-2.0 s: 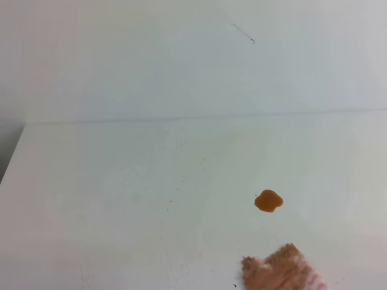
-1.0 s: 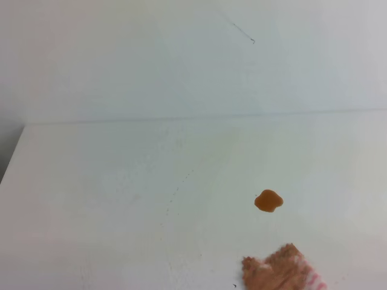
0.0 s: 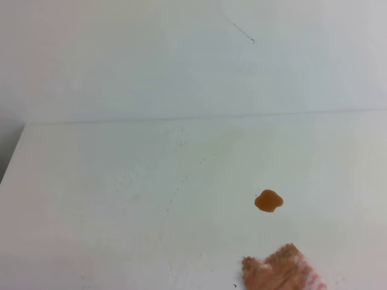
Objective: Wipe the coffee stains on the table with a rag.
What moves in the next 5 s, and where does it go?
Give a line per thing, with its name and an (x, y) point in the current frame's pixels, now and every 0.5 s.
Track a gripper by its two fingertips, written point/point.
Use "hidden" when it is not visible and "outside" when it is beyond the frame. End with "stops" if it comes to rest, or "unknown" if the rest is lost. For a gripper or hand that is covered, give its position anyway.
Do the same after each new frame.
stained pink and white rag: (282, 274) (282, 274) (282, 274) (282, 274) (282, 274) (282, 274) (282, 274) (282, 274) (278, 274) (274, 272) (264, 265)
black robot gripper: outside outside outside outside outside (331, 289)/(317, 268) (301, 289)/(290, 272) (279, 289)/(272, 276) (273, 289)/(271, 277) (268, 287)/(267, 276) (258, 278)/(257, 268)

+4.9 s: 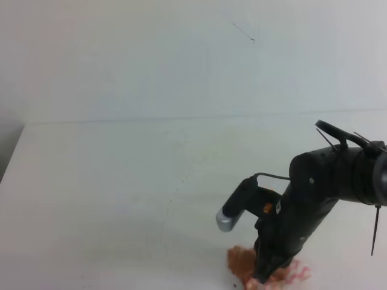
stained pink and white rag: (266, 268) (258, 253) (293, 200) (317, 168) (315, 173) (264, 195) (241, 222) (342, 227) (279, 264) (201, 260) (222, 181)
black robot gripper: (259, 282)/(258, 271) (250, 264)/(250, 255) (283, 207)/(285, 199) (303, 169)/(305, 162) (296, 166)/(298, 161) (244, 189)/(246, 184) (221, 224)/(223, 217) (319, 217)/(321, 211) (263, 270)/(264, 262) (187, 280)/(188, 271) (200, 190)/(201, 183)

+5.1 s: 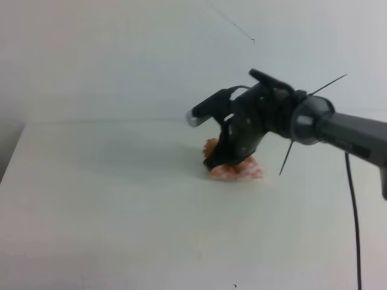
stained pink and white rag: (231, 163) (213, 192) (226, 196) (238, 201) (227, 226) (216, 252) (218, 265) (271, 222) (273, 202) (275, 212) (275, 212)
black robot gripper: (207, 167)/(208, 161) (192, 188)/(194, 182) (200, 194)/(202, 187) (209, 199)/(210, 192) (202, 229)/(203, 221) (196, 258)/(196, 250) (200, 271)/(201, 263) (247, 216)/(248, 208) (250, 185)/(251, 178) (274, 116)/(273, 105) outside

